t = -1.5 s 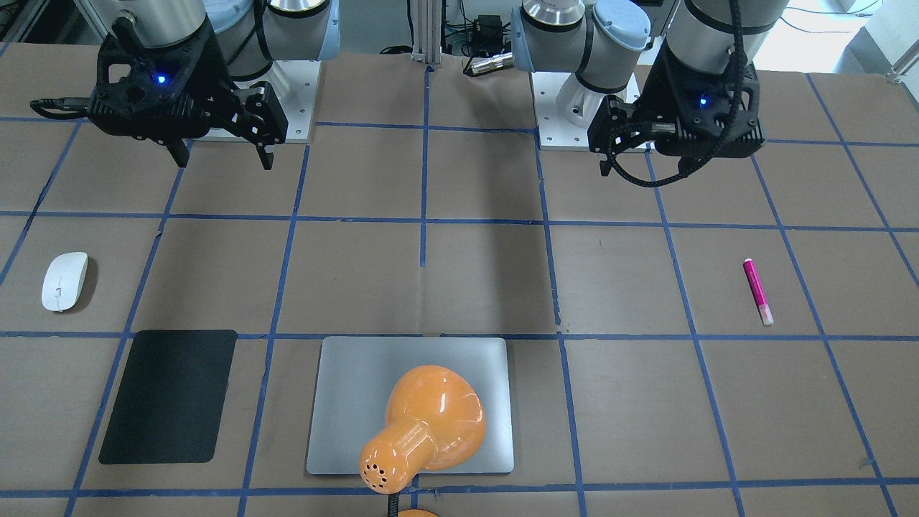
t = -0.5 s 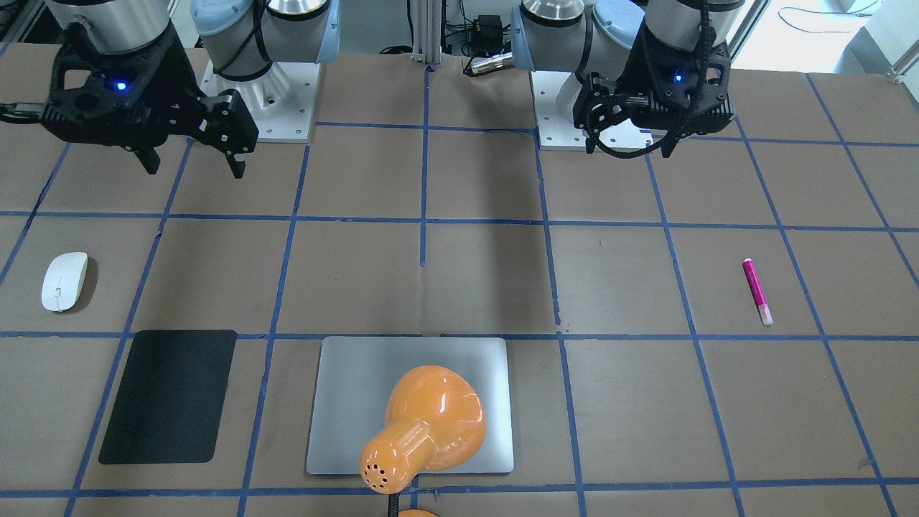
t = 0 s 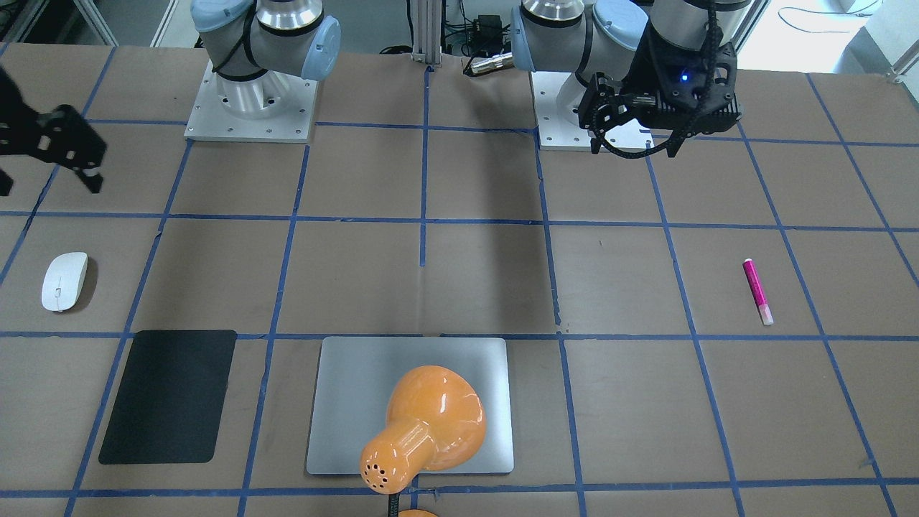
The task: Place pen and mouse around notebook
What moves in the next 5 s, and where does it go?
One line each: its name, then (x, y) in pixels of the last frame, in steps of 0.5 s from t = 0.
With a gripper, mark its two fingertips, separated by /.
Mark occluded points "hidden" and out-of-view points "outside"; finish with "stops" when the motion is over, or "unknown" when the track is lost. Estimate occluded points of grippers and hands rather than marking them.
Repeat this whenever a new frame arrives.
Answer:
white computer mouse: (65, 281) (65, 281) (65, 281) (65, 281) (65, 281) (64, 282) (61, 283) (58, 284) (85, 310) (122, 347) (160, 383)
pink pen: (757, 290) (757, 290) (757, 290) (757, 290) (757, 290) (757, 290) (757, 290) (757, 290) (752, 301) (744, 315) (737, 330)
robot's left gripper: (669, 154)/(600, 150) (720, 164)/(653, 162) (789, 189)/(728, 191) (817, 227)/(763, 226) (791, 253)/(742, 251) (783, 276)/(738, 273) (780, 288)/(735, 286) (777, 293)/(738, 292) (762, 295)/(750, 295) (771, 300)/(762, 300) (757, 329)/(749, 331)
robot's right gripper: (70, 193)/outside (3, 229)/outside (30, 233)/outside (75, 253)/(18, 258) (89, 265)/(35, 273) (93, 274)/(40, 280) (87, 277)/(52, 280) (84, 279)/(48, 281) (116, 308)/(80, 307) (171, 360)/(133, 359) (195, 379)/(157, 378)

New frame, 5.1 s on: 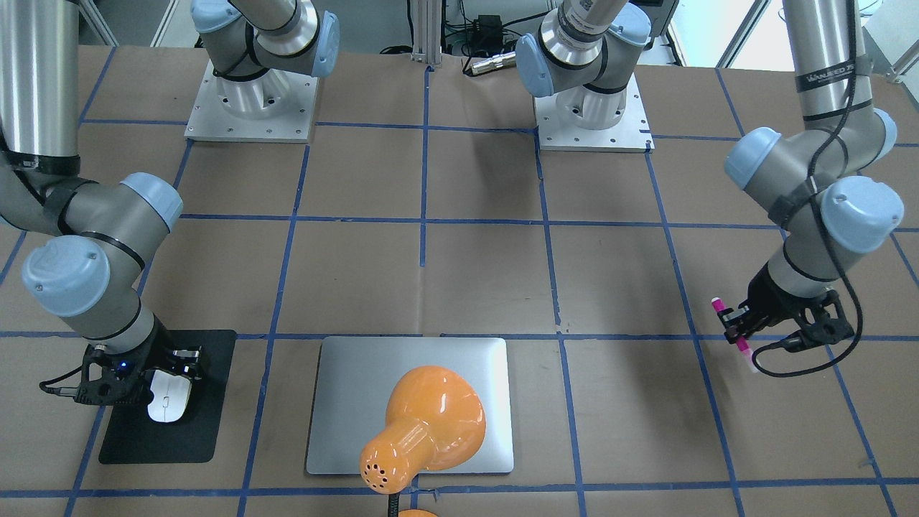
pink pen: (735, 333) (665, 331) (595, 329) (525, 321) (467, 301) (444, 291) (427, 286) (423, 290) stops
robot's left gripper: (740, 336)/(732, 338) (651, 344)/(643, 348) (582, 336)/(575, 341) (517, 319)/(512, 326) (467, 299)/(463, 306) (441, 285)/(438, 293) (429, 285)/(426, 292) (430, 278)/(421, 303) (473, 282)/(440, 316) (565, 299)/(519, 319) (655, 259)/(598, 269)
robot's right gripper: (198, 379)/(157, 379) (197, 366)/(140, 364) (221, 291)/(153, 289) (251, 195)/(171, 196) (257, 182)/(177, 182) (257, 181)/(178, 181) (255, 181)/(175, 180) (252, 177)/(172, 176) stops

